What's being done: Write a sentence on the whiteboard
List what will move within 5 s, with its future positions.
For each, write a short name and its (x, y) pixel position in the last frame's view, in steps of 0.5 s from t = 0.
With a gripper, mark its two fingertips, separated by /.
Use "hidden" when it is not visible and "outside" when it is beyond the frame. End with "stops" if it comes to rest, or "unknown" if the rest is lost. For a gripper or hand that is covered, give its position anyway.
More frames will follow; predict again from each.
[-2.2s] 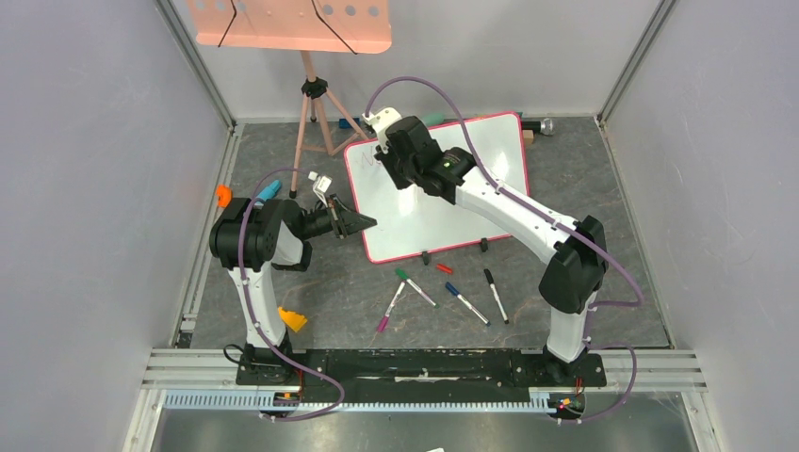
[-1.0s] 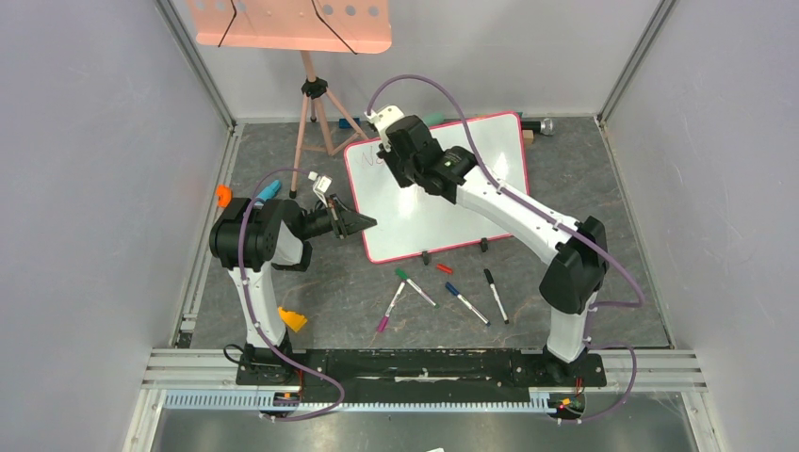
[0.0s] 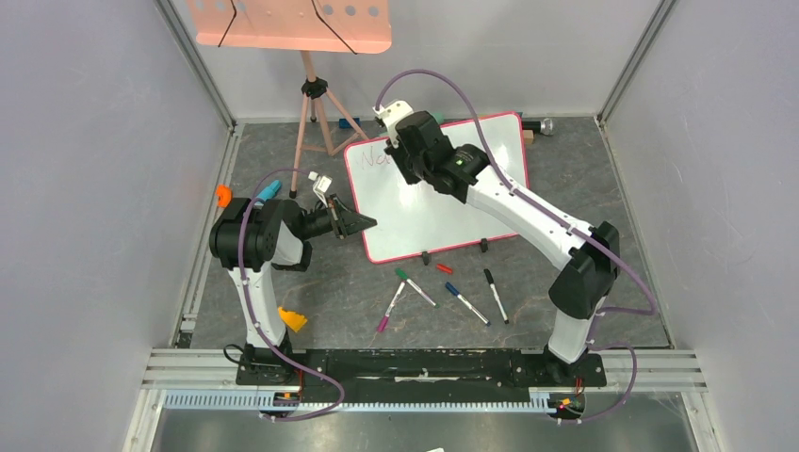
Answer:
red marker: (393, 157) (399, 153) (405, 153) (411, 152) (406, 153) (404, 153) (405, 156) (407, 161) (407, 161) (407, 158) (409, 154)

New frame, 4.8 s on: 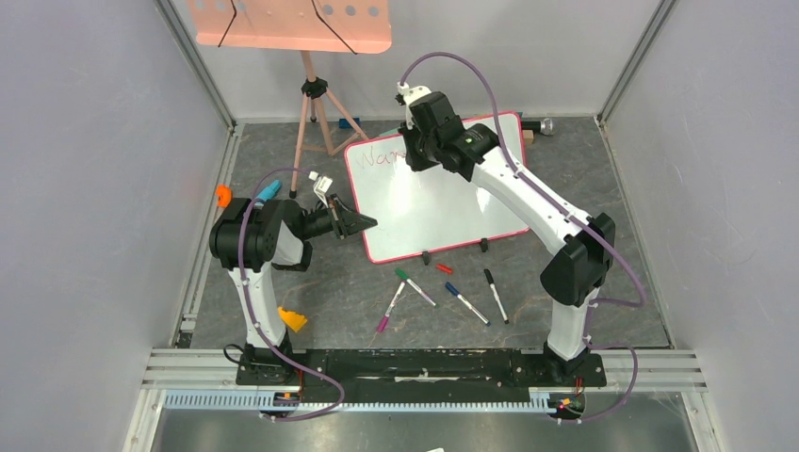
red marker: (408, 155) (411, 152) (414, 150) (416, 154) (417, 158) (418, 168) (416, 161) (418, 155) (422, 163) (421, 159) (422, 153)
robot's right gripper: (412, 158)/(412, 157) (413, 154)/(413, 154) (417, 149)/(417, 149) (420, 156)/(421, 155) (421, 158)/(421, 158) (422, 172)/(422, 171) (420, 164)/(421, 164) (423, 157)/(423, 157) (427, 164)/(427, 164) (427, 166)/(428, 166) (426, 153)/(427, 153)

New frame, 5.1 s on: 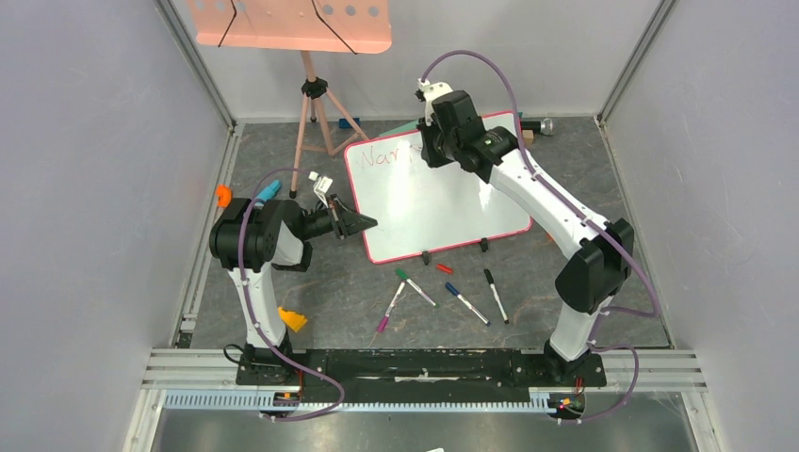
red marker: (423, 151) (429, 157) (432, 162) (437, 151) (436, 152) (438, 152) (444, 150) (445, 149) (441, 149) (441, 153) (443, 161)
robot's right gripper: (428, 152)/(428, 152) (436, 166)/(436, 166) (436, 164)/(436, 164) (439, 150)/(439, 150) (440, 153)/(440, 153) (442, 154)/(442, 154) (445, 152)/(446, 152) (447, 148)/(448, 148) (441, 148)/(442, 148) (443, 157)/(444, 157) (445, 162)/(446, 162)

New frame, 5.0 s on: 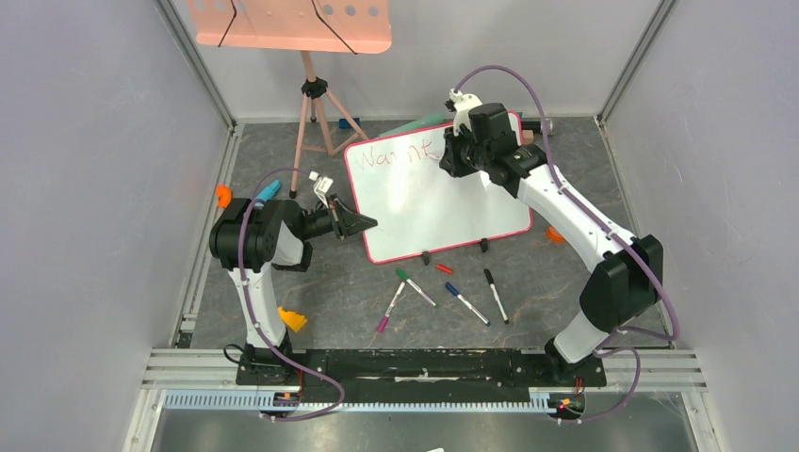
red marker: (443, 161) (446, 157) (449, 152) (449, 149) (449, 149) (454, 164) (452, 151) (458, 157) (463, 158) (473, 162) (478, 174)
robot's right gripper: (445, 162)/(446, 162) (449, 161)/(449, 161) (451, 153)/(451, 152) (452, 139)/(452, 139) (451, 147)/(452, 147) (456, 166)/(457, 166) (455, 148)/(455, 148) (462, 157)/(462, 157) (464, 157)/(465, 157) (470, 154)/(471, 154) (480, 179)/(480, 179)

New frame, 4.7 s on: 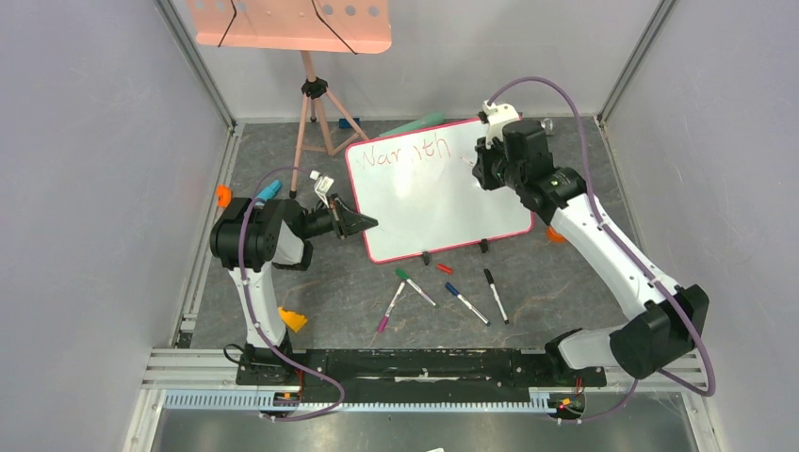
red marker: (478, 170) (477, 176) (480, 175) (483, 154) (490, 141) (481, 144) (456, 158) (430, 169) (420, 172) stops
robot's right gripper: (477, 169)/(478, 168) (478, 178)/(479, 178) (483, 179)/(483, 179) (481, 152)/(481, 152) (494, 138)/(494, 138) (484, 142)/(485, 142) (449, 164)/(449, 164) (433, 167)/(434, 167) (421, 177)/(421, 177) stops

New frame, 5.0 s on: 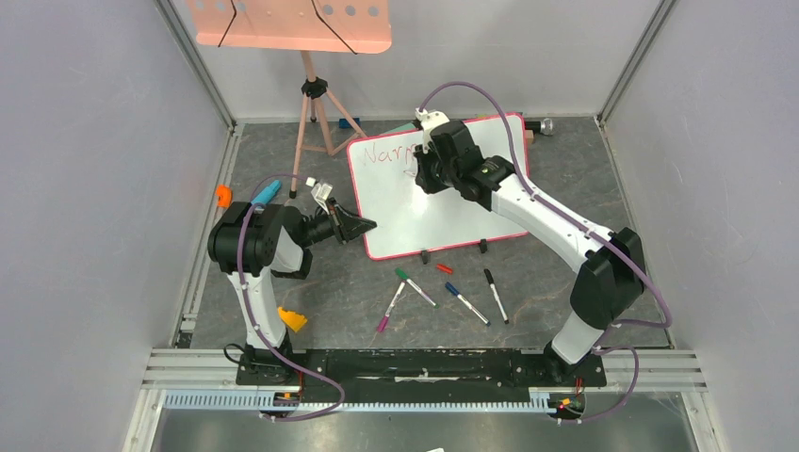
red marker: (418, 175) (417, 175) (417, 175) (418, 174) (418, 181) (418, 184) (417, 188) (418, 192) (417, 180) stops
robot's right gripper: (420, 178)/(421, 178) (418, 178)/(419, 178) (419, 179)/(420, 179) (420, 176)/(421, 176) (421, 183)/(421, 182) (420, 187)/(421, 187) (420, 188)/(420, 187) (421, 196)/(421, 196) (419, 183)/(420, 183) stops

